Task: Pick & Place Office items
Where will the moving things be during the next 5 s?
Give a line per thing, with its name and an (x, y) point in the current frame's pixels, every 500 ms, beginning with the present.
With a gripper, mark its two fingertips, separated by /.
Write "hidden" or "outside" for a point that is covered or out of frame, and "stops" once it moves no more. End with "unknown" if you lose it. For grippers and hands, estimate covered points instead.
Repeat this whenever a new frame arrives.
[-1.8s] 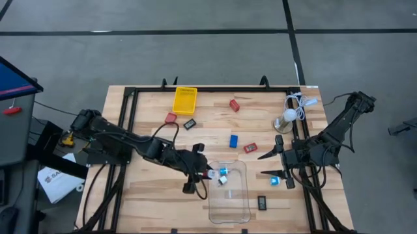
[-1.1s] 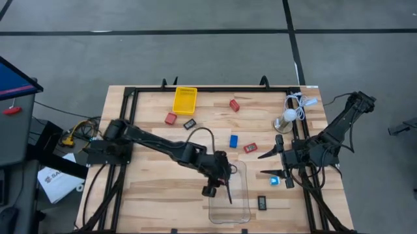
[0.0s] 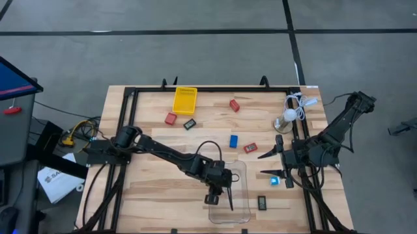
robot's left gripper: (224, 185)/(223, 190) (223, 188)/(222, 193) (224, 187)/(222, 194) (225, 184)/(224, 191) (210, 165)/(210, 172) (182, 169)/(183, 175) (185, 170)/(186, 177) (179, 165)/(179, 172) (176, 147)/(176, 153) (175, 117)/(180, 123) (162, 118)/(171, 123)
robot's right gripper: (260, 172)/(258, 159) (258, 174)/(256, 161) (258, 174)/(256, 161) (258, 174)/(256, 161) (258, 174)/(256, 162) (258, 174)/(256, 162) (256, 165)/(256, 154) (255, 164)/(253, 152) (254, 170)/(252, 157) (254, 169)/(252, 157) (252, 172)/(250, 160)

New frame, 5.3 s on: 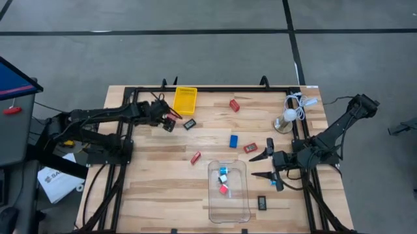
red rectangular stamp: (171, 118) (171, 118) (171, 118) (171, 119) (171, 119) (171, 119) (171, 119) hidden hidden hidden (182, 157)
robot's left gripper: (160, 117)/(169, 122) (163, 120)/(175, 126) (165, 117)/(176, 122) (165, 117)/(175, 121) (166, 118)/(176, 123) (168, 117)/(176, 121) (169, 118)/(175, 121) (168, 121)/(175, 125) (166, 129)/(172, 133) (171, 139)/(176, 144) (180, 152)/(183, 158)
robot's right gripper: (251, 174)/(249, 162) (251, 175)/(249, 163) (251, 175)/(249, 163) (251, 175)/(249, 163) (252, 175)/(249, 163) (252, 176)/(249, 163) (252, 176)/(249, 164) (253, 179)/(250, 166) (257, 180)/(254, 168) stops

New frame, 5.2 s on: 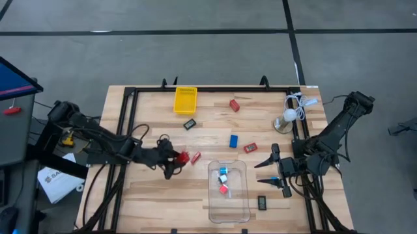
red rectangular stamp: (182, 157) (188, 160) (201, 170) (212, 182) (219, 190) (225, 197) (225, 195) (223, 193) (223, 190) (223, 190) (223, 200)
robot's left gripper: (183, 156)/(186, 163) (188, 156)/(189, 164) (204, 166)/(204, 176) (219, 180)/(218, 191) (225, 188)/(224, 198) (226, 196)/(224, 207) (226, 190)/(226, 200) (224, 189)/(224, 199) (222, 186)/(223, 195) stops

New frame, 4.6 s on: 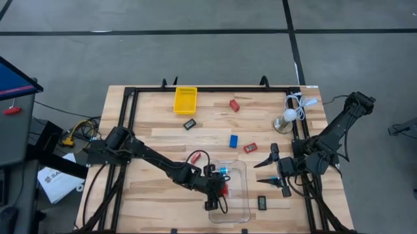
red rectangular stamp: (223, 190) (223, 202) stops
robot's left gripper: (222, 185)/(223, 196) (223, 185)/(224, 197) (215, 166)/(217, 178) (181, 153)/(183, 164) (182, 140)/(183, 150) (182, 135)/(182, 142) (176, 132)/(176, 138) (169, 139)/(168, 144) (167, 135)/(166, 141) stops
robot's right gripper: (257, 181)/(254, 168) (257, 181)/(254, 168) (258, 182)/(255, 170) (259, 182)/(256, 169) (256, 174)/(254, 162) (251, 158)/(252, 147) (249, 156)/(250, 145) (249, 155)/(250, 144) (246, 135)/(249, 126) (243, 106)/(249, 101) (233, 97)/(240, 92)

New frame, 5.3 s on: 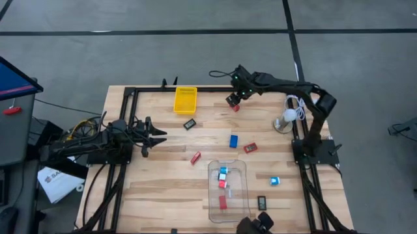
red rectangular stamp: (235, 105) (236, 106) (238, 106) (239, 107) (239, 107) (239, 107) (240, 107) (240, 107) (240, 106) (233, 118) (230, 150)
robot's right gripper: (233, 100)/(239, 95) (230, 104)/(236, 100) (233, 106)/(239, 102) (232, 107)/(240, 102) (235, 104)/(243, 100) (233, 105)/(242, 102) (236, 107)/(244, 104) (236, 106)/(244, 104) (238, 107)/(244, 104) (232, 115)/(237, 111) (227, 154)/(231, 148)

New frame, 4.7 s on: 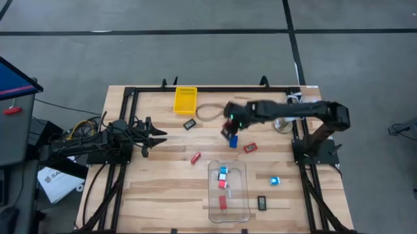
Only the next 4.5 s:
red rectangular stamp: (229, 125) (231, 166) (231, 190) (232, 192) (234, 194) stops
robot's right gripper: (227, 129)/(232, 124) (229, 170)/(233, 163) (230, 195)/(233, 187) (234, 198)/(236, 190) (233, 197)/(236, 189) (233, 198)/(236, 188) (234, 188)/(238, 179) (274, 183)/(277, 173) (283, 186)/(283, 175) (279, 186)/(280, 175)

